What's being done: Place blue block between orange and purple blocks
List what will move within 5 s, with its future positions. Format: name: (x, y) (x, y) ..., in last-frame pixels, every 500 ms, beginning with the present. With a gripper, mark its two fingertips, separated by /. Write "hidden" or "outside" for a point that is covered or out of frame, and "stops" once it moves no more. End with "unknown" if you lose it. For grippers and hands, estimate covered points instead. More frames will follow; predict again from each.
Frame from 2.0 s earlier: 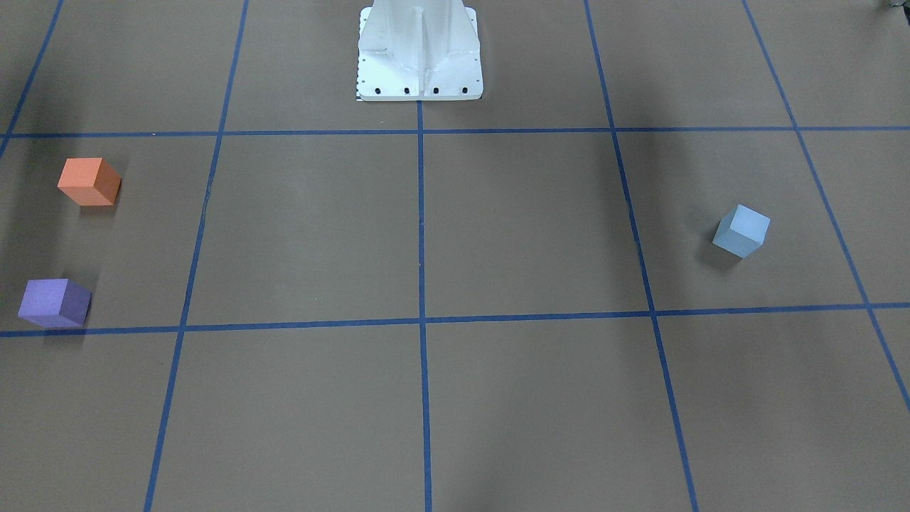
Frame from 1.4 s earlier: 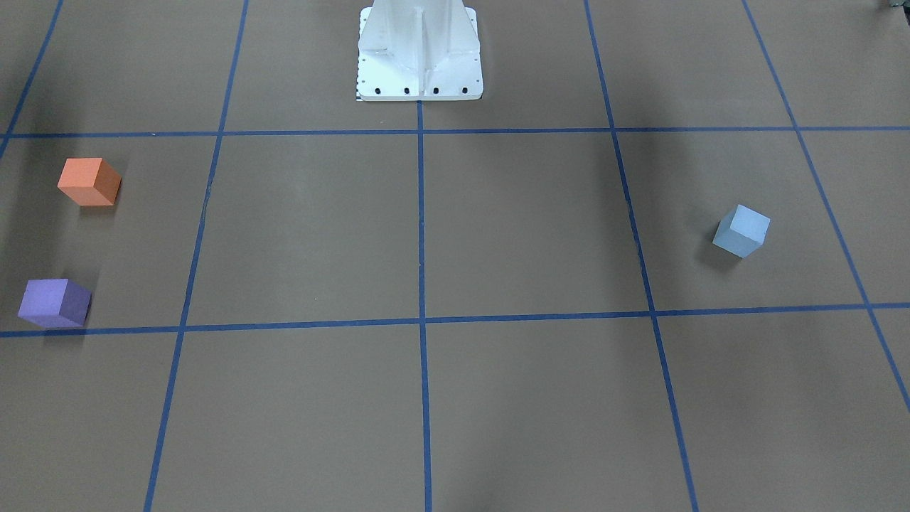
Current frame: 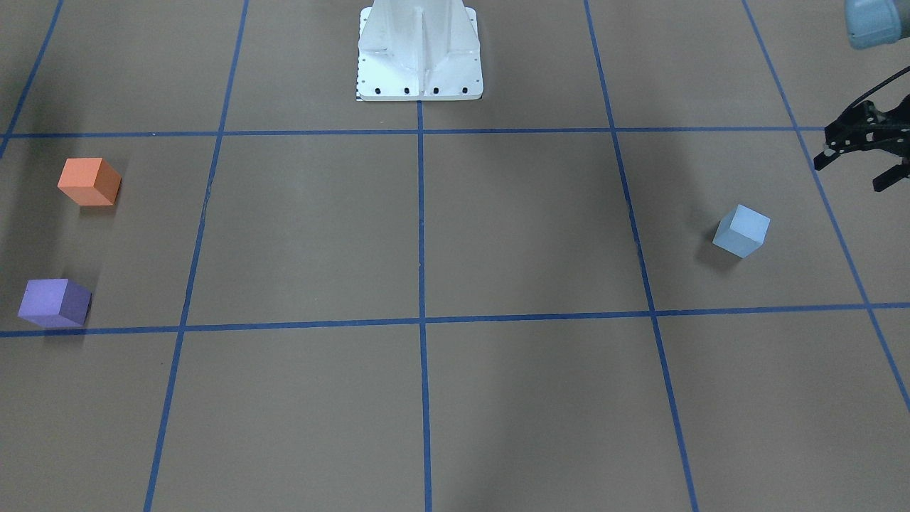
light blue block: (741, 230) (741, 230) (741, 230) (740, 230) (740, 229) (741, 229) (739, 229) (737, 225) (705, 224) (599, 230) (494, 236)
robot's left gripper: (875, 187)/(819, 167) (816, 213)/(761, 193) (789, 228)/(739, 209) (778, 246)/(732, 226) (763, 241)/(719, 220) (766, 239)/(722, 219) (767, 240)/(723, 221) (757, 236)/(726, 223) (741, 220)/(711, 211) (622, 200)/(589, 197) (492, 206)/(460, 208)

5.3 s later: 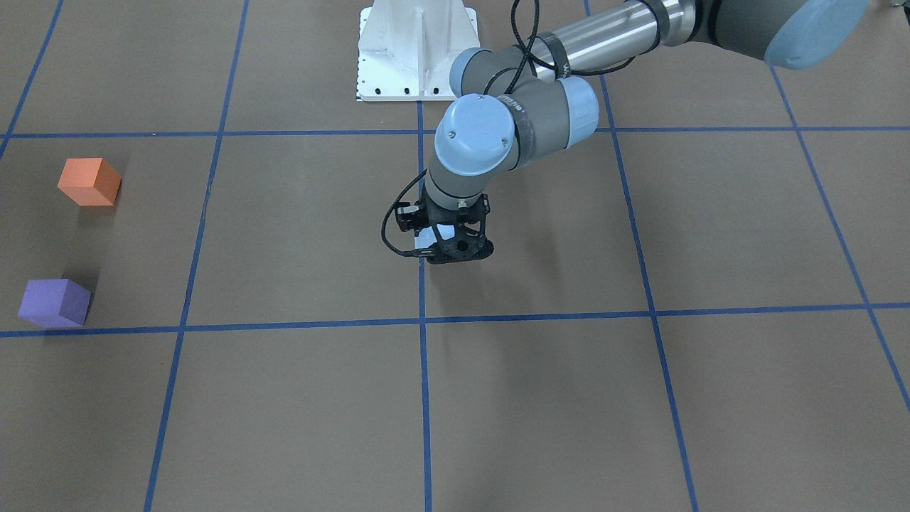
light blue block: (434, 239) (427, 240) (420, 241) (417, 242) (417, 242) (417, 242) (417, 242) (417, 242) (417, 242) (388, 237) (360, 233)
robot's left gripper: (452, 227)/(421, 229) (432, 238)/(402, 239) (438, 240)/(399, 240) (452, 245)/(400, 246) (544, 259)/(490, 256) (664, 248)/(611, 242) (748, 243)/(695, 234) (762, 242)/(708, 233) stops
robot's right gripper: outside outside outside (112, 103)/(31, 109) (277, 111)/(202, 116) (400, 153)/(334, 155) (440, 206)/(383, 207) (438, 233)/(386, 237) (437, 239)/(388, 244) (430, 248)/(397, 252) (428, 242)/(395, 246)

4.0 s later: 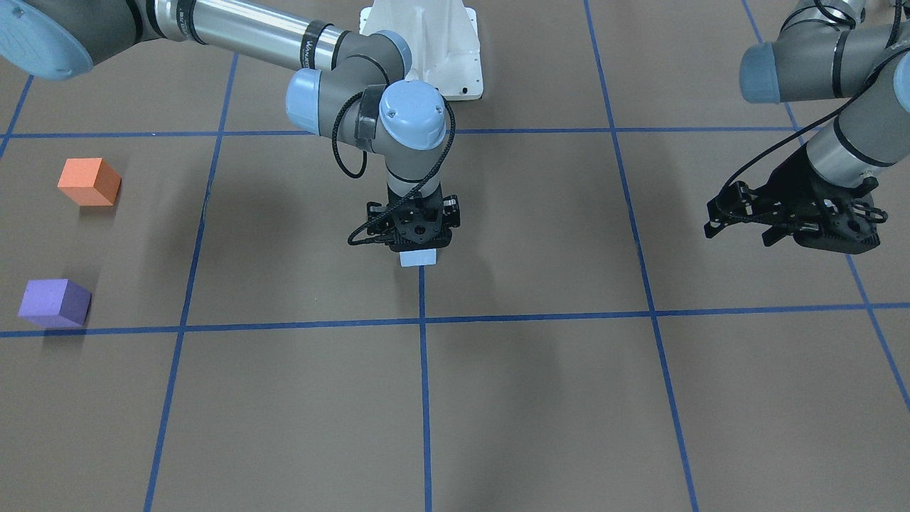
light blue block: (417, 242) (388, 237) (360, 233) (317, 228) (187, 220) (57, 212) (40, 218) (46, 226) (64, 232) (72, 240) (76, 244)
robot's right gripper: (437, 239)/(388, 244) (430, 248)/(397, 252) (428, 242)/(395, 246) (336, 230)/(299, 231) (211, 224)/(170, 225) (74, 210)/(33, 211) (37, 222)/outside (65, 228)/(28, 230) (88, 237)/(52, 240) (90, 243)/(55, 246) (99, 240)/(43, 245)

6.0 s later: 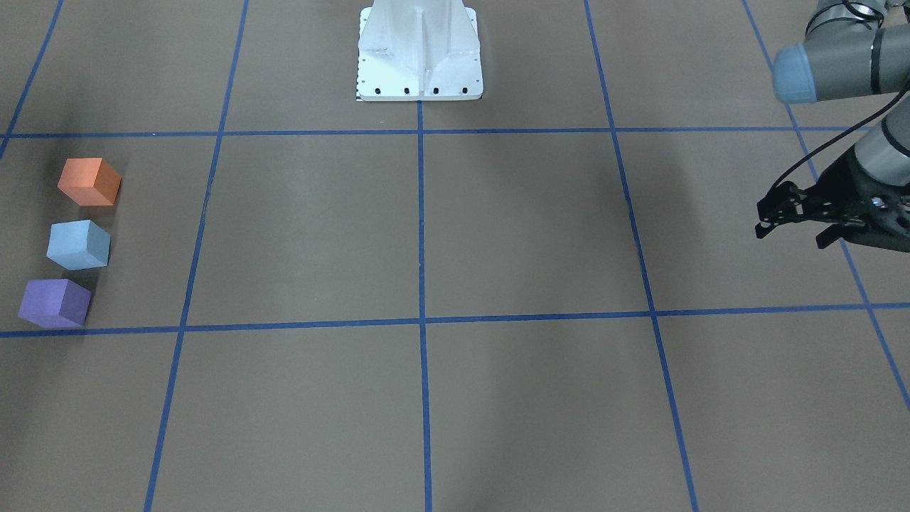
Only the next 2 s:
robot's left gripper: (814, 245)/(757, 235) outside/(890, 202) outside outside outside

